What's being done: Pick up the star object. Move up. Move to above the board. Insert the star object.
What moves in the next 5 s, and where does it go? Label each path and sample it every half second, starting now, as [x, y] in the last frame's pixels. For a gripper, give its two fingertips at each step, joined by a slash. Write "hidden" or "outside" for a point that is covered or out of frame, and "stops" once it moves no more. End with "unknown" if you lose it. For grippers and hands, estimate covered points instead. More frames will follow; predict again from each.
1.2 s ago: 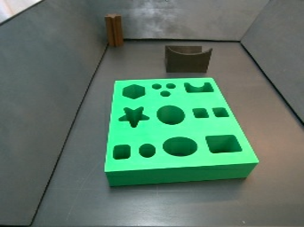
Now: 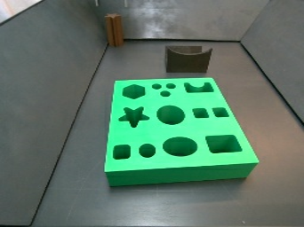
brown star peg: [114, 30] [114, 30] [114, 30] [114, 30] [114, 30] [114, 24] [115, 12] [115, 2] [115, 0] hidden hidden
gripper: [126, 6]/[101, 6] [125, 15]/[101, 14] [126, 25]/[102, 26] [120, 27]/[109, 27] [120, 26]/[109, 27] [121, 22]/[110, 23] [120, 8]/[109, 9] outside outside outside outside

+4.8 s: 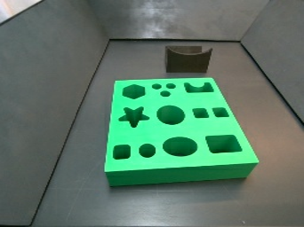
brown star peg: hidden hidden hidden hidden hidden hidden [125, 5] [126, 38] [129, 65] [130, 80] [130, 88]
gripper: outside outside outside outside outside outside outside [144, 32]/[118, 31] [143, 63]/[119, 61] [152, 81]/[129, 78] [146, 90]/[125, 87]

